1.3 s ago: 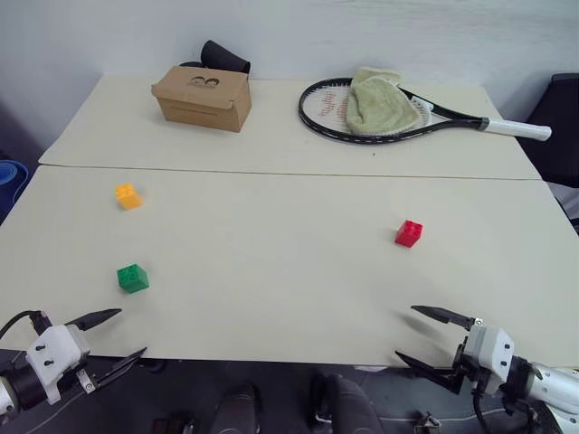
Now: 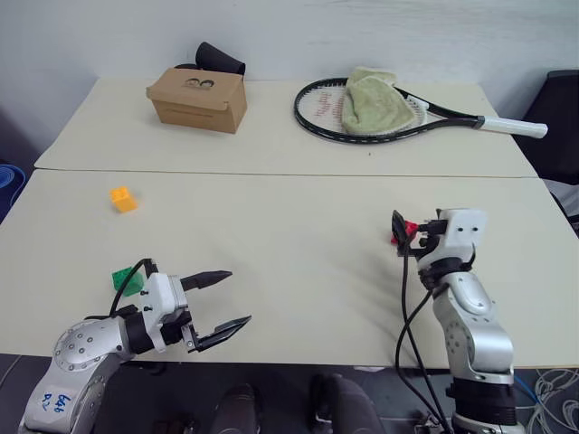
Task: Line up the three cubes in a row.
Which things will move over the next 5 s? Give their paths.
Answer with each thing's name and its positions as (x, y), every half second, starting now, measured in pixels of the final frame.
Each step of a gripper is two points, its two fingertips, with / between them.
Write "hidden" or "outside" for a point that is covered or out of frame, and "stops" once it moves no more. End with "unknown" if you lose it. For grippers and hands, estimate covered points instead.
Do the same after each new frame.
red cube: (404, 233) (397, 229) (368, 244) (325, 272) stops
green cube: (128, 281) (122, 285) (118, 288) (116, 288) (118, 288) (122, 286) (115, 288) (169, 263) (246, 273) (261, 279) (264, 276)
yellow cube: (123, 199) (115, 203) (110, 204) (109, 204) (110, 204) (115, 202) (112, 203) (116, 201) stops
left gripper: (233, 273)/(252, 316) (230, 271)/(250, 314) (221, 272)/(243, 314) (206, 277)/(231, 315) (132, 290)/(169, 307) (53, 302)/(104, 288) (88, 288)/(121, 272) (162, 253)/(177, 261) (251, 261)/(251, 281) (259, 259)/(257, 287) (172, 265)/(190, 285)
right gripper: (438, 210)/(394, 211) (414, 219)/(385, 221) (374, 233)/(360, 248) (320, 253)/(321, 287) (336, 234)/(336, 278) (356, 236)/(351, 281) (345, 242)/(344, 290) (359, 244)/(356, 292) (384, 258)/(380, 308) (377, 244)/(370, 296) (361, 229)/(351, 281)

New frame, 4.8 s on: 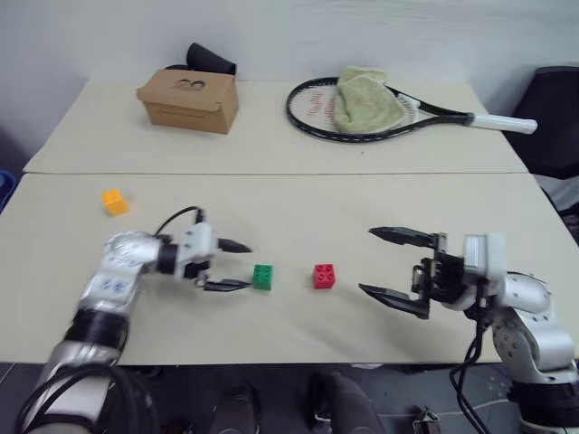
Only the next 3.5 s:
yellow cube: (115, 202) (121, 199) (120, 198) (117, 198) (127, 203) (183, 257) (211, 272) (214, 273)
left gripper: (252, 250)/(252, 284) (53, 287)/(96, 285) (35, 262)/(79, 251) (76, 220)/(108, 213) (118, 200)/(139, 199) (192, 248)/(194, 265) (223, 263)/(220, 284) (219, 259)/(215, 292)
right gripper: (368, 231)/(358, 284) (351, 228)/(339, 277) (350, 229)/(337, 276) (352, 229)/(336, 275) (357, 230)/(340, 275) (375, 236)/(361, 283) (390, 241)/(374, 289) (392, 246)/(377, 295)

